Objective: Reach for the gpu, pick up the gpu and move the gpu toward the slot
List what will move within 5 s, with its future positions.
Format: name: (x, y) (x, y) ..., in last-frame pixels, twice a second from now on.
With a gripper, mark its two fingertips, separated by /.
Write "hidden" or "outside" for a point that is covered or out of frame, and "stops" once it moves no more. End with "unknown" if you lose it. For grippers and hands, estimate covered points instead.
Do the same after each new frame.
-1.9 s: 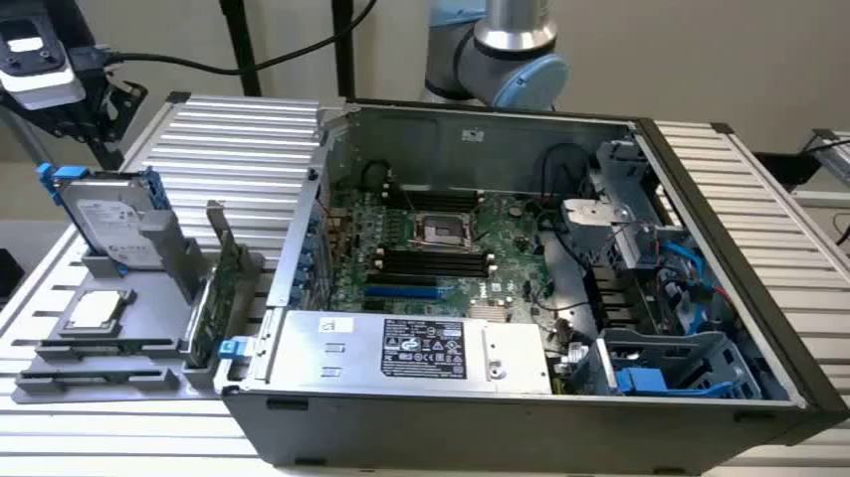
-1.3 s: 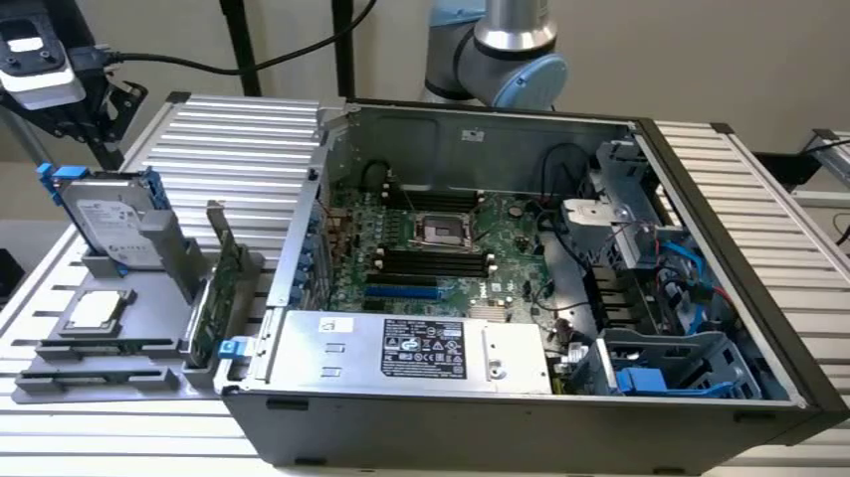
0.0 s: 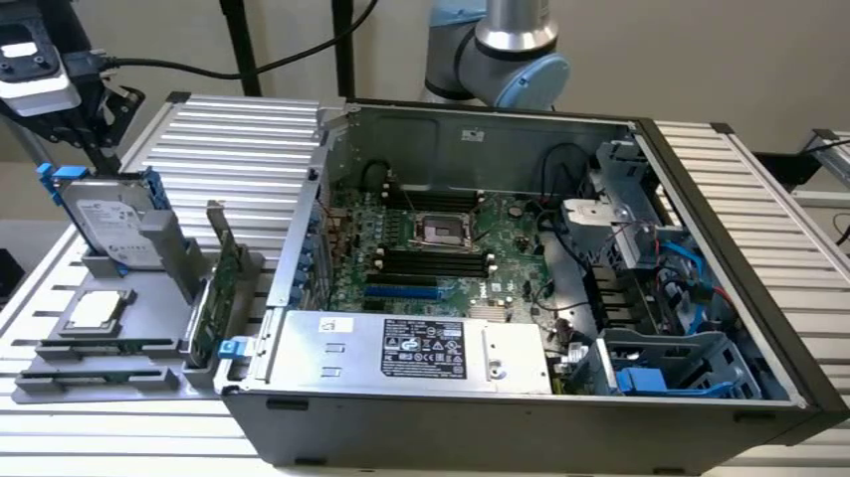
gripper: (111, 172)/(111, 172) (110, 179)/(110, 179) (118, 187)/(117, 187) (130, 194)/(129, 194) (144, 202)/(143, 202) (160, 210)/(159, 210) (171, 219)/(170, 219) (176, 231)/(175, 231) (181, 237)/(180, 237) stops

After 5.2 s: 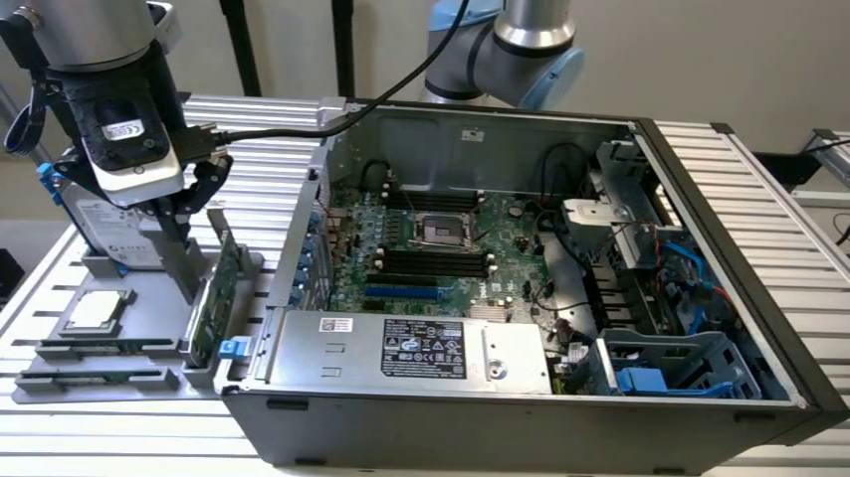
gripper: (181, 237)/(180, 237) (189, 237)/(172, 237) (201, 241)/(164, 240) (202, 247)/(167, 246) (203, 253)/(167, 252) (204, 259)/(169, 258) (205, 264)/(171, 263) (207, 268)/(174, 268) (210, 273)/(177, 273) (212, 279)/(179, 279) (215, 283)/(183, 283)

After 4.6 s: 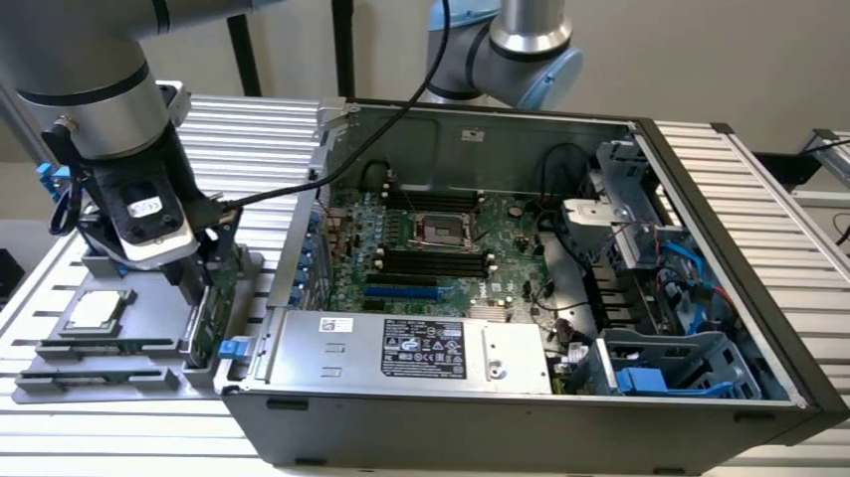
gripper: (213, 280)/(180, 280) (216, 283)/(184, 284) (215, 287)/(183, 287) (216, 292)/(184, 293) (219, 294)/(187, 295) (222, 294)/(190, 295) (223, 293)/(192, 295) (223, 294)/(192, 296) (222, 295)/(193, 297) (219, 296)/(197, 297) (216, 296)/(200, 297)

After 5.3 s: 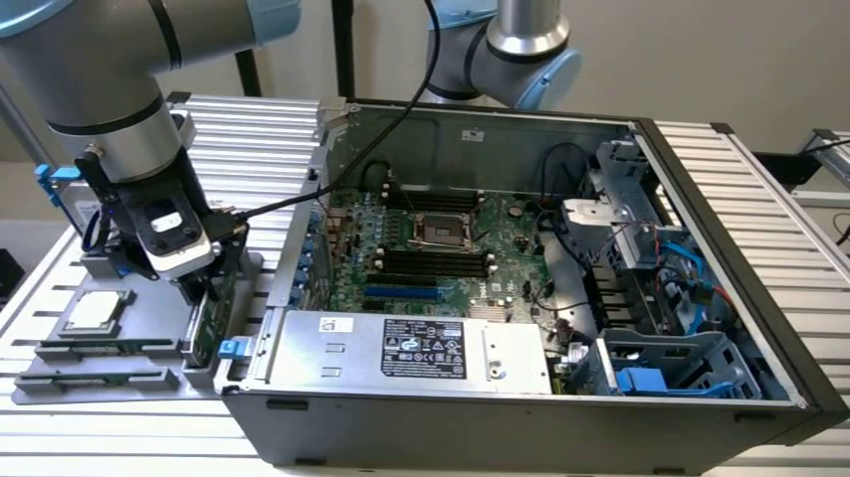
green graphics card: (212, 295) (212, 296) (212, 296) (212, 297) (211, 297) (207, 296) (202, 292) (195, 283) (192, 273) (190, 261) (188, 250)
gripper: (216, 296)/(200, 297) (216, 296)/(200, 297) (215, 296)/(200, 297) (215, 295)/(199, 296) (214, 293)/(198, 293) (211, 288)/(195, 289) (207, 279)/(190, 280) (201, 267)/(184, 268) (197, 253)/(179, 254) (194, 237)/(175, 238) (193, 221)/(174, 221)

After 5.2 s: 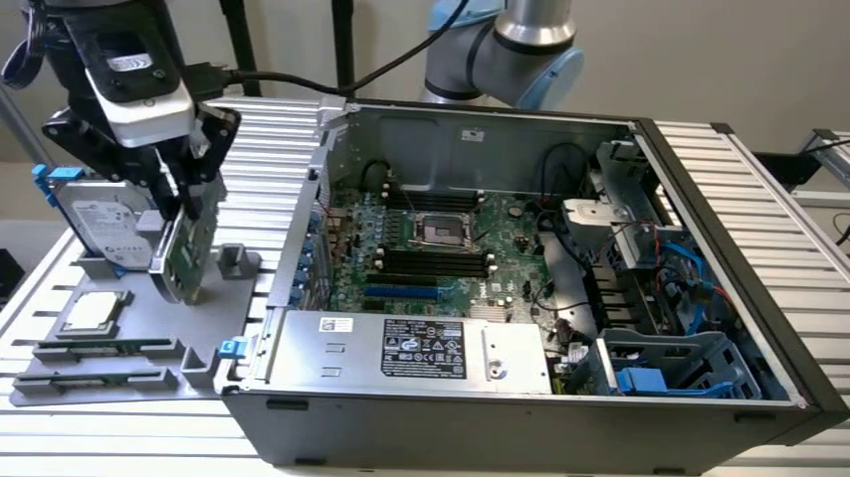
green graphics card: (187, 245) (197, 227) (213, 208) (234, 191) (261, 183) (289, 176) (318, 176) (348, 176) (377, 176) (402, 179) (423, 183)
gripper: (195, 213)/(175, 214) (204, 195)/(183, 195) (223, 174)/(201, 175) (245, 153)/(223, 154) (272, 146)/(250, 146) (301, 146)/(279, 146) (331, 146)/(309, 146) (359, 146)/(338, 146) (387, 146)/(366, 146) (414, 148)/(393, 148) (440, 151)/(419, 151)

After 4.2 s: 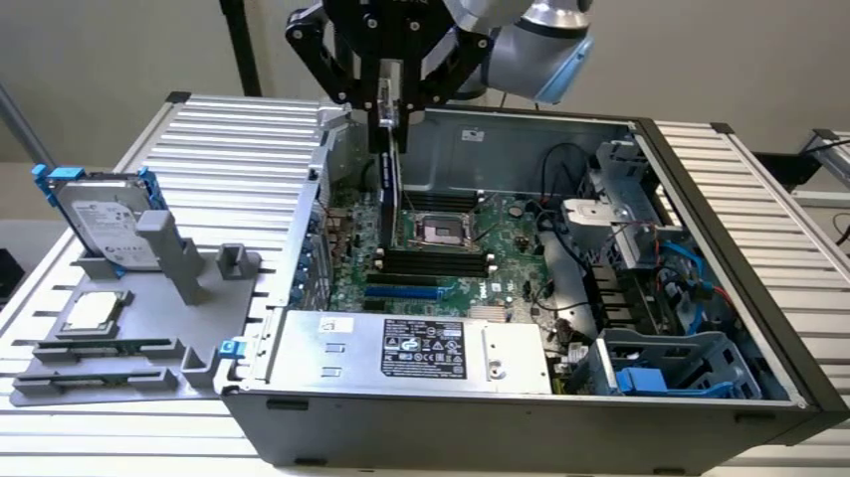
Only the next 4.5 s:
green graphics card: (389, 176) (410, 180) (431, 184) (453, 189) (461, 192) (466, 196) (471, 200) (477, 201) (482, 203) (486, 204)
gripper: (398, 147)/(377, 147) (424, 149)/(404, 149) (448, 153)/(428, 152) (464, 157)/(444, 156) (470, 161)/(451, 160) (474, 165)/(455, 164) (481, 168)/(462, 167) (494, 169)/(476, 168) stops

